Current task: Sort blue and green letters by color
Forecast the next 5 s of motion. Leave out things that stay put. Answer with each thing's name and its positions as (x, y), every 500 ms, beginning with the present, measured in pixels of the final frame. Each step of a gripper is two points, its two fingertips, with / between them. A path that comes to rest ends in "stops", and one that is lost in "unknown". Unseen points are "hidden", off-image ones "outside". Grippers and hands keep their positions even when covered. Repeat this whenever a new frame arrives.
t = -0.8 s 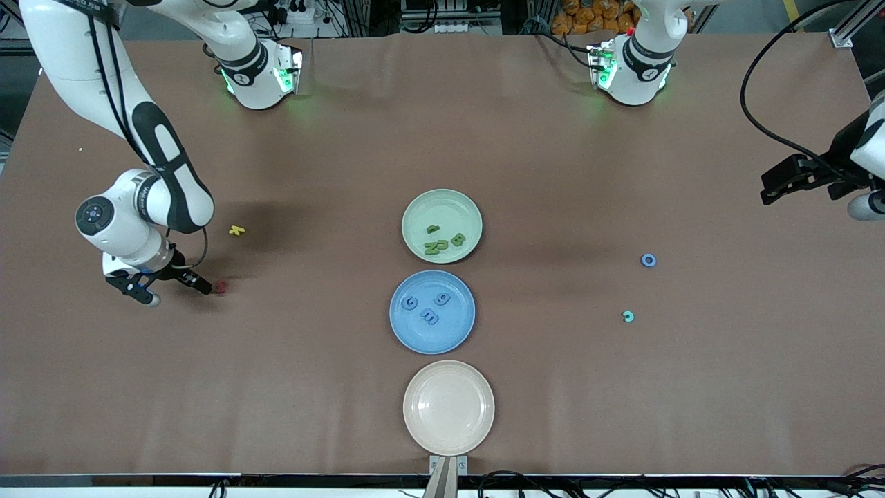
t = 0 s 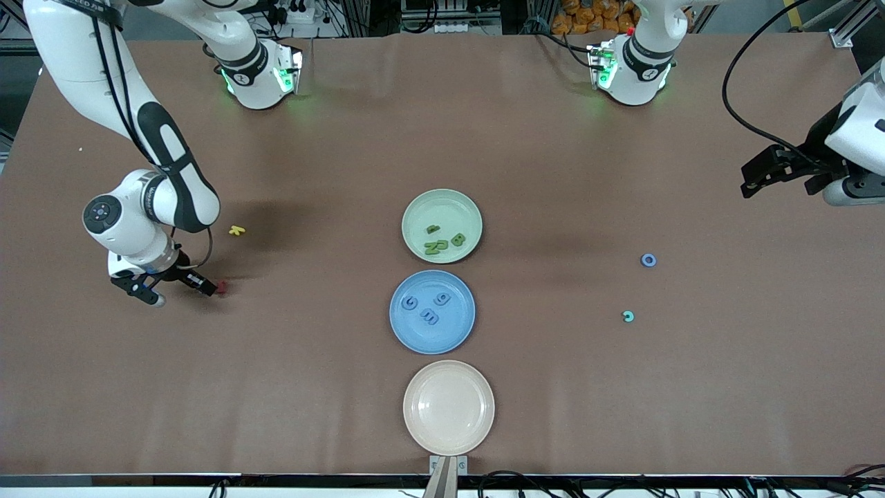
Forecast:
blue letter X: hidden hidden hidden (202, 289) hidden hidden hidden hidden (292, 311) (376, 301) (399, 300)
robot's right gripper: (191, 282)/(209, 292) (195, 284)/(208, 291) (199, 285)/(210, 291) (200, 285)/(210, 291) (203, 285)/(213, 291) (204, 289)/(214, 294) (202, 294)/(213, 300) (222, 305)/(233, 309) (292, 312)/(305, 314) (371, 303)/(384, 303) (425, 297)/(439, 295)

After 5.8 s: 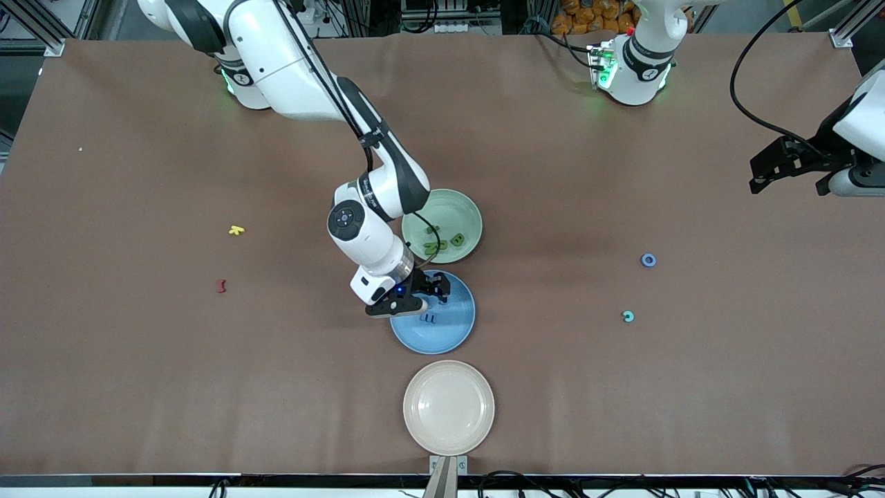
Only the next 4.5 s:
robot's right gripper: (419, 303)/(445, 299) (396, 317)/(432, 314) (325, 333)/(362, 330) (217, 323)/(257, 319) (131, 329)/(177, 325) (50, 287)/(102, 287) (16, 210)/(70, 212) (39, 160)/(93, 164) (47, 177)/(100, 181) (49, 181)/(101, 186)

